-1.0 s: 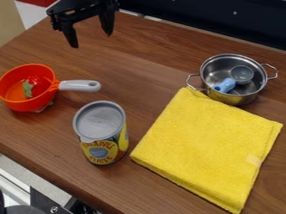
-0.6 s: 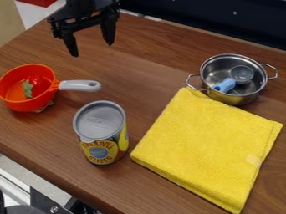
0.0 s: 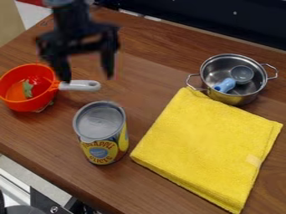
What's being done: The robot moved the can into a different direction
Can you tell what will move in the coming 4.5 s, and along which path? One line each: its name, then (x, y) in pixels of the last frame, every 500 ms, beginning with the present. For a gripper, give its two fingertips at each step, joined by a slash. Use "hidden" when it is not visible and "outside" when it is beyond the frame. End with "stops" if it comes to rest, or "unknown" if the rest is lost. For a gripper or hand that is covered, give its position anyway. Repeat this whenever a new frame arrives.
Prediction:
pineapple slices can: (101, 133) (101, 133) (101, 133) (103, 130) (112, 118) (126, 96) (140, 77) (153, 57) (160, 46) (162, 43)
black robot gripper: (67, 83)/(109, 78) (46, 127)/(89, 131) (43, 155)/(85, 164) (61, 154)/(103, 164) (79, 136)/(120, 143) (98, 112)/(138, 116) (116, 93)/(154, 94) (134, 73)/(171, 71) (144, 60)/(179, 57) (143, 64)/(179, 60)

